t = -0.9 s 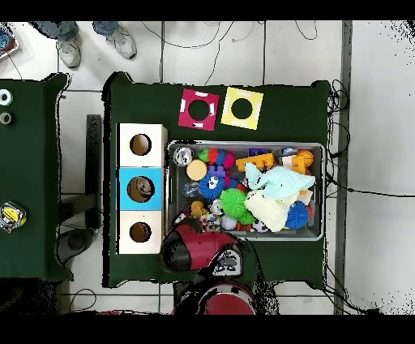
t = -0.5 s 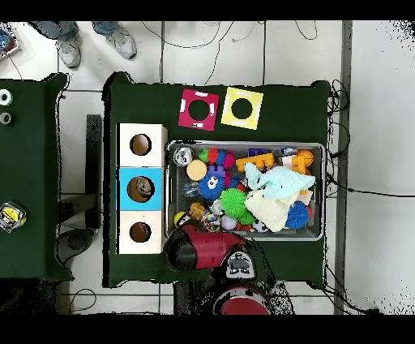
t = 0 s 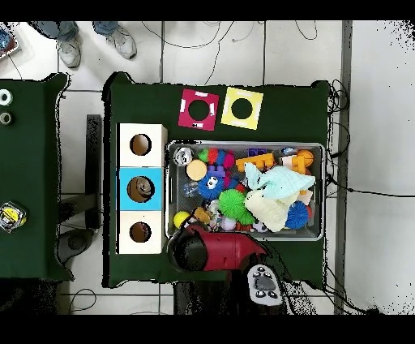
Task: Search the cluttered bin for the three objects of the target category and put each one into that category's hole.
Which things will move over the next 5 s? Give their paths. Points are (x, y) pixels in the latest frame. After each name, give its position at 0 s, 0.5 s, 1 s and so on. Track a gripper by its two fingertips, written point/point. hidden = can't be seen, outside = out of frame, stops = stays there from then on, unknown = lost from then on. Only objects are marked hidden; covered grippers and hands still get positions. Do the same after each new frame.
small brown plush toy: (202, 215) (207, 213) (212, 206) (217, 195) (222, 175) hidden hidden hidden hidden hidden hidden
multicoloured speckled ball: (213, 223) (213, 222) (213, 217) hidden hidden (213, 209) hidden hidden (213, 209) stops
gripper: (204, 225)/(204, 225) (207, 223)/(207, 223) (213, 215)/(213, 215) (216, 201)/(216, 201) (221, 183)/(221, 183) (212, 168)/(212, 168) (174, 157)/(174, 157) (159, 139)/(159, 139) (162, 130)/(162, 130) (151, 140)/(151, 140) (140, 143)/(140, 143)

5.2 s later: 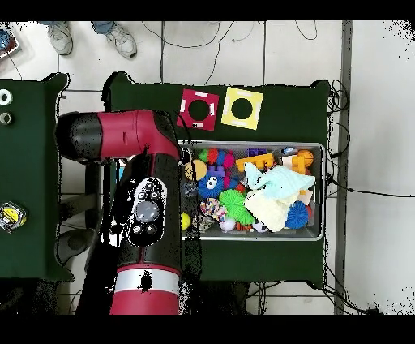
gripper: (140, 143)/(140, 143) (145, 143)/(145, 143) (145, 148)/(145, 148) (140, 155)/(140, 155) (139, 158)/(139, 158) (139, 158)/(139, 158) (139, 158)/(139, 158) (138, 153)/(146, 163) (138, 153)/(146, 163) (140, 148)/(148, 159) (149, 135)/(157, 147)

